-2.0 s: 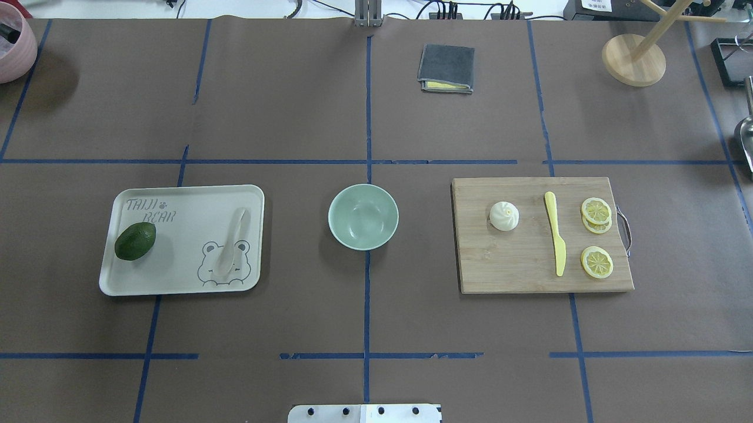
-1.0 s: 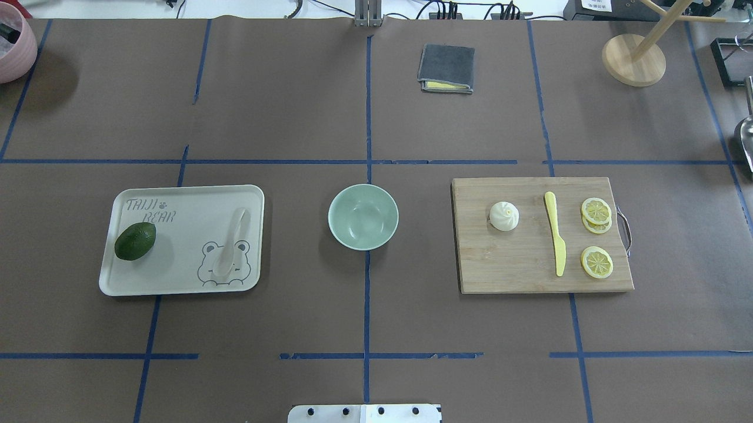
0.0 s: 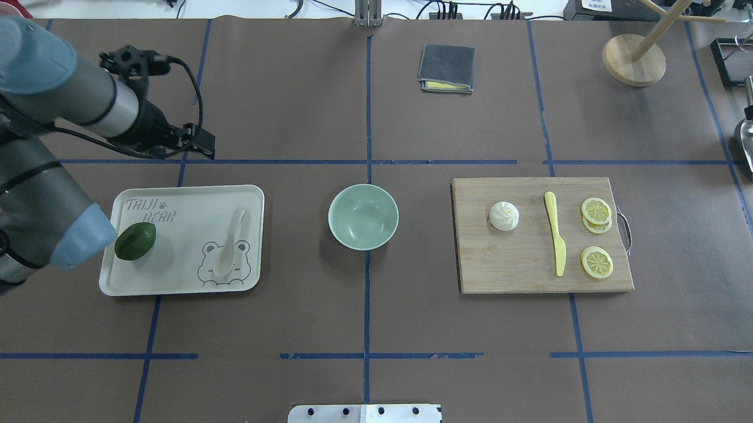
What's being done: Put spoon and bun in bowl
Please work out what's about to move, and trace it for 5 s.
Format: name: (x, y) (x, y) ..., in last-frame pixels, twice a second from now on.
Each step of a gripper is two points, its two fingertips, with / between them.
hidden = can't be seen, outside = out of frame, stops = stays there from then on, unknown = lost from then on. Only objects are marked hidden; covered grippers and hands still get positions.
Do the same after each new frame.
white soup spoon: (231, 244) (231, 244) (231, 244) (231, 244) (231, 244) (231, 244) (232, 243) (223, 233) (242, 199) (279, 185) (292, 186)
robot's left gripper: (164, 153)/(209, 154) (200, 197)/(244, 198) (212, 213)/(252, 215) (217, 219)/(253, 221) (218, 226)/(253, 228) (220, 228)/(250, 230) (232, 228)/(240, 228) (221, 215)/(229, 215) (238, 178)/(246, 177) (273, 167)/(281, 164) (279, 166)/(288, 163)
robot's right gripper: (747, 115)/outside (678, 123)/(720, 129) (644, 135)/(688, 142) (616, 150)/(660, 156) (594, 160)/(638, 165) (585, 166)/(629, 170) (582, 166)/(627, 171) (555, 178)/(600, 181) (500, 213)/(544, 213) (476, 214)/(518, 213) (481, 215)/(522, 213)

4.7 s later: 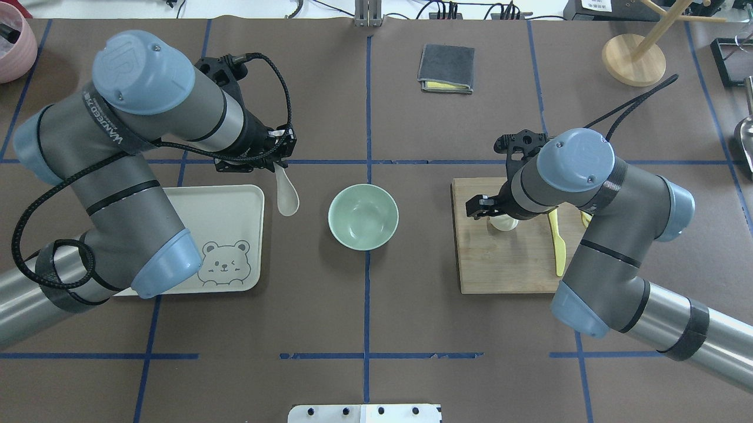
white soup spoon: (285, 184) (297, 187) (333, 190) (358, 197) (360, 206) stops
white steamed bun: (504, 216) (504, 216) (506, 205) (506, 194) (482, 186) (447, 183) (395, 194) (351, 205) (347, 212) (350, 223) (351, 224)
robot's left gripper: (276, 166)/(285, 163) (286, 169)/(294, 165) (332, 175)/(339, 170) (344, 176)/(352, 171) (312, 174)/(348, 155) (241, 147)/(287, 138) (146, 99)/(198, 102) (31, 47)/(89, 62) outside outside outside
robot's right gripper: (478, 215)/(520, 213) (487, 216)/(518, 215) (500, 208)/(509, 208) (502, 192)/(510, 192) (485, 182)/(490, 182) (430, 182)/(434, 182) (371, 197)/(376, 197) (348, 201)/(364, 201) (332, 200)/(378, 200) (346, 187)/(394, 187) (436, 160)/(486, 156)

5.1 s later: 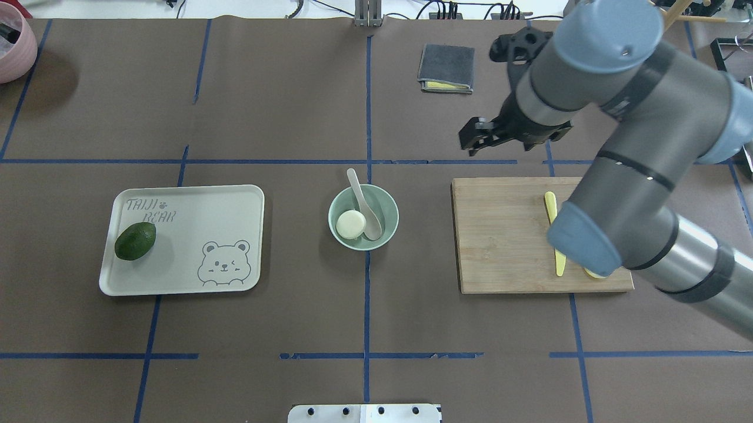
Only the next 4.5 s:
robot's right gripper: (471, 152)/(521, 147) (601, 120)/(652, 112) (722, 110)/outside outside outside outside outside stops

